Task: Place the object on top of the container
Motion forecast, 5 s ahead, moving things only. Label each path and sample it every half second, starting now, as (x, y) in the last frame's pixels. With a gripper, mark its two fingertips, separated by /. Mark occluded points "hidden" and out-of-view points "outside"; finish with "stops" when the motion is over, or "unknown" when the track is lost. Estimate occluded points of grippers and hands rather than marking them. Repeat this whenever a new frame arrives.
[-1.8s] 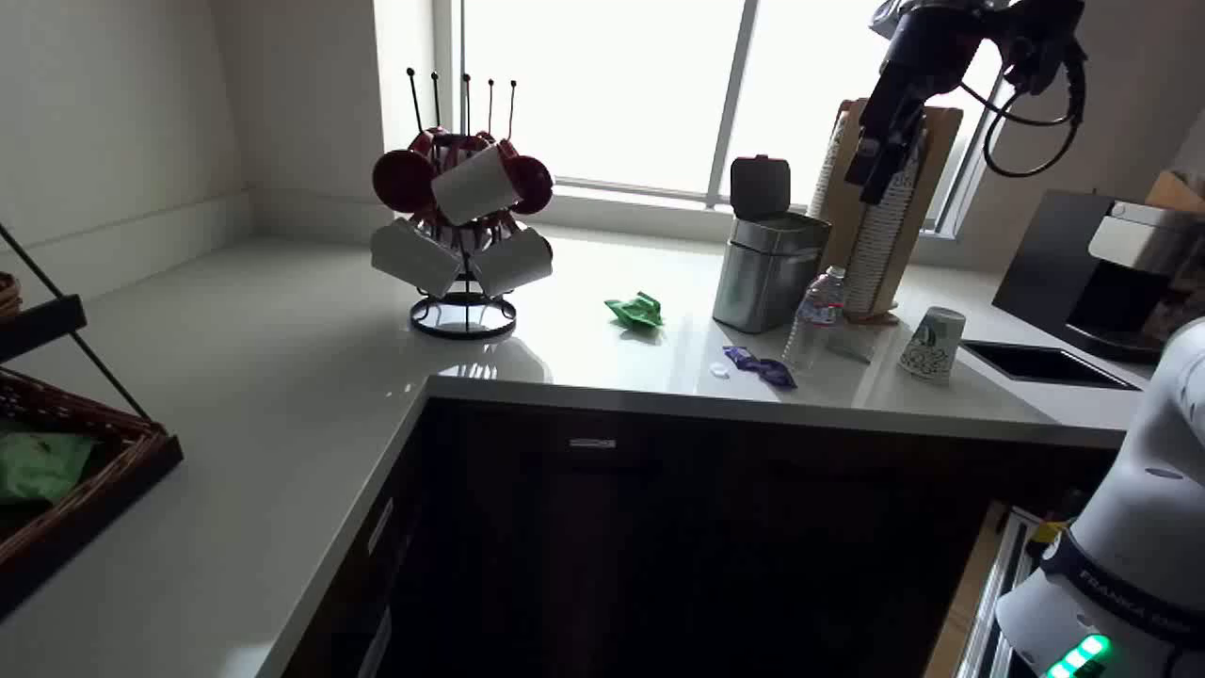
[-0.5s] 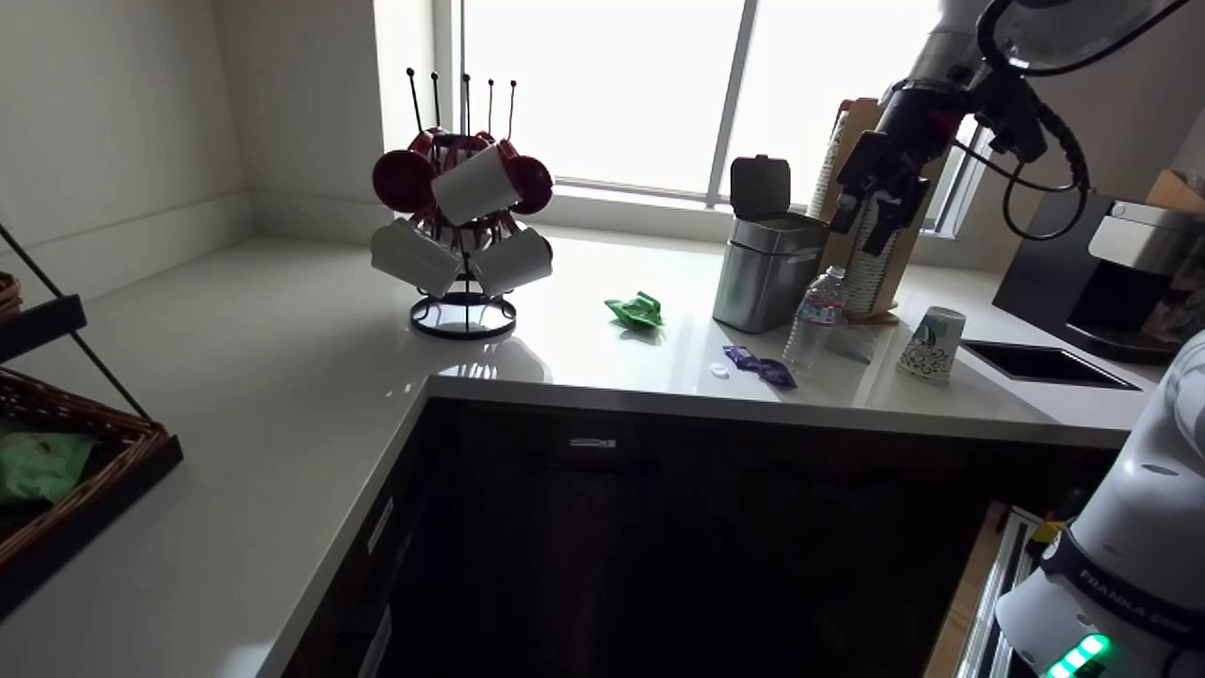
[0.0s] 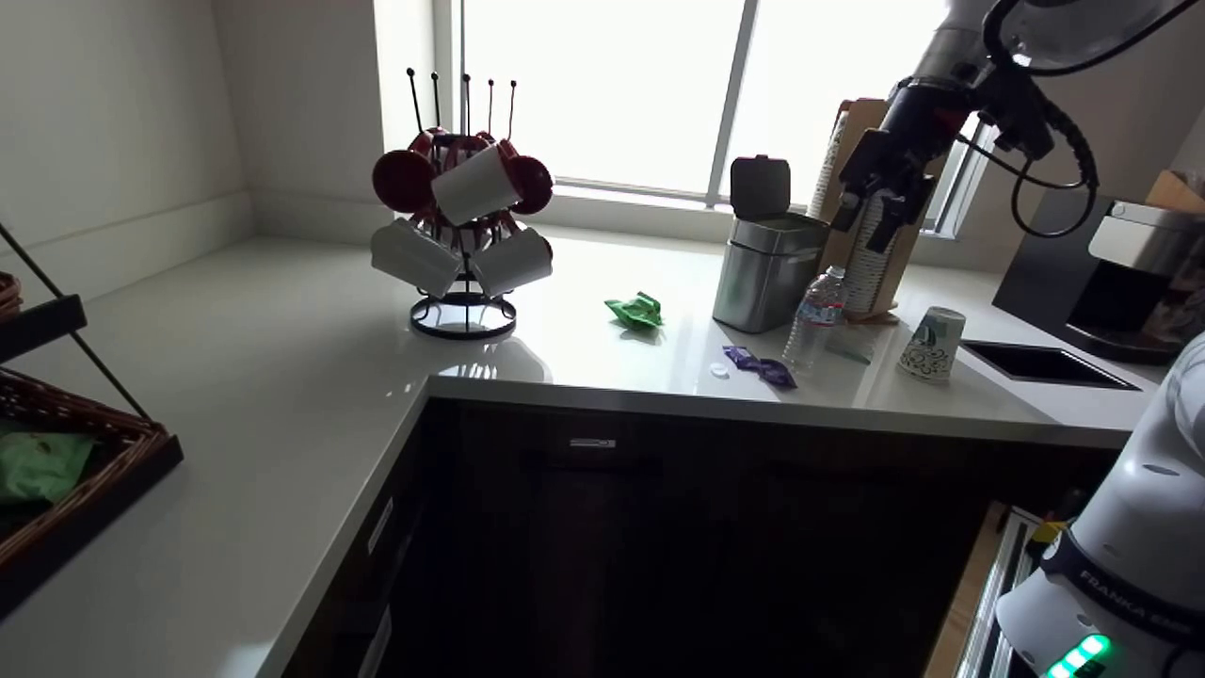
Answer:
purple snack packet: (776, 373) (776, 373) (776, 373) (776, 373) (776, 373) (776, 373) (777, 375) (782, 375) (787, 371) (803, 366) (872, 357)
gripper: (873, 253)/(841, 234) (846, 291)/(802, 285) (834, 312)/(786, 306) (840, 331)/(787, 324) (824, 361)/(770, 353) (817, 367)/(765, 362) (810, 376)/(774, 373) (788, 374)/(782, 374) (782, 373)/(782, 373) (804, 367)/(803, 367) (879, 360)/(878, 360)

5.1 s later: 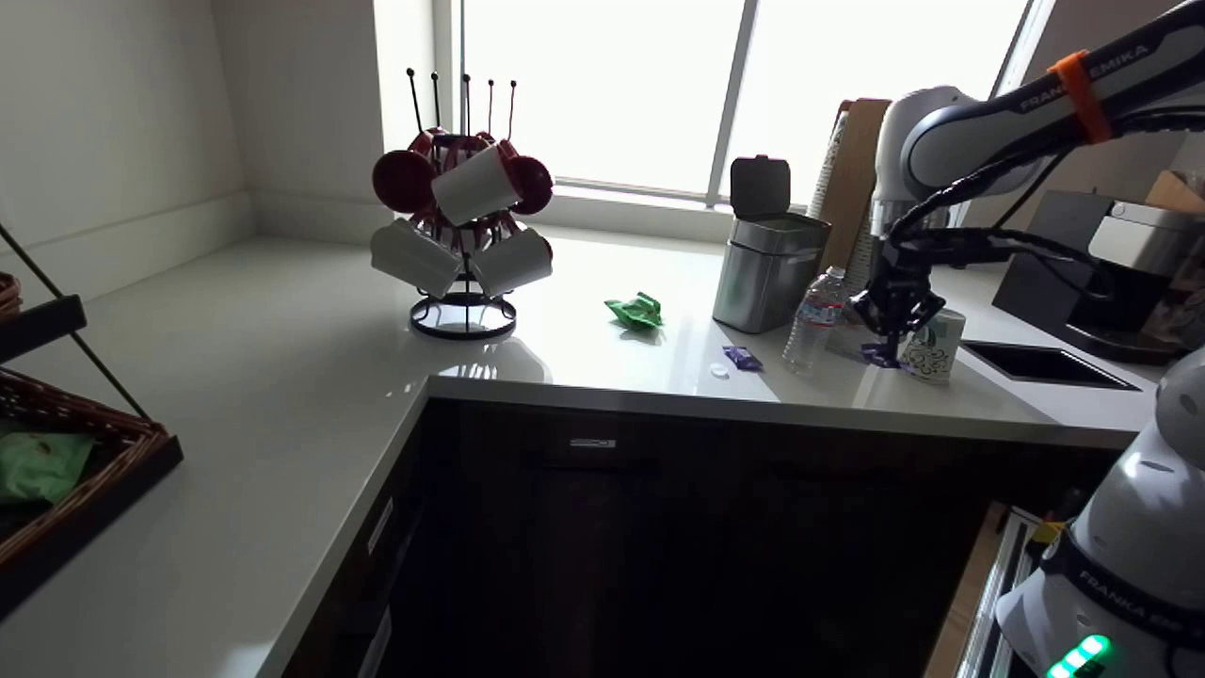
purple snack packet: (881, 356) (939, 338) (955, 314) (952, 301) (958, 298) (952, 299) (944, 300) stops
gripper: (889, 358)/(888, 358) (951, 340)/(950, 340) (966, 314)/(965, 314) (952, 302)/(952, 302) (962, 299)/(961, 298) (954, 299)/(954, 299) (945, 299)/(944, 299) (941, 300)/(941, 300) (944, 306)/(943, 305) (954, 309)/(938, 306) (972, 306)/(925, 297)

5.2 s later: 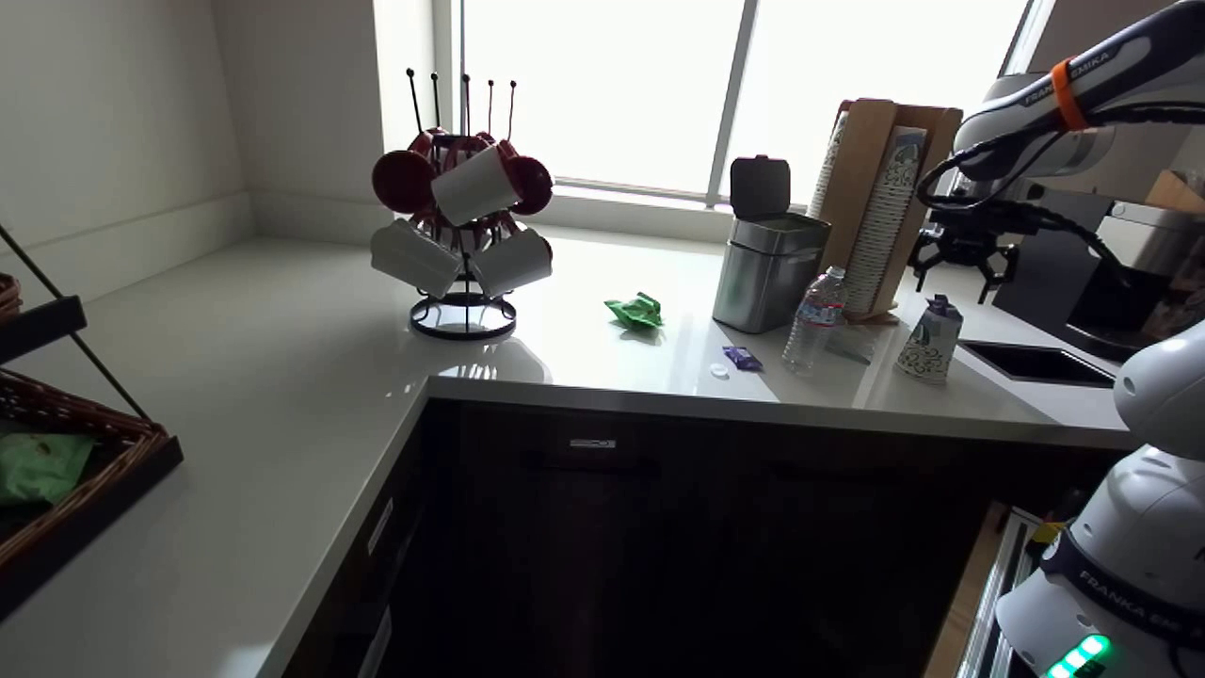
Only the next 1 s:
gripper: (978, 302)/(921, 292) (973, 297)/(917, 290) (1009, 295)/(949, 290)

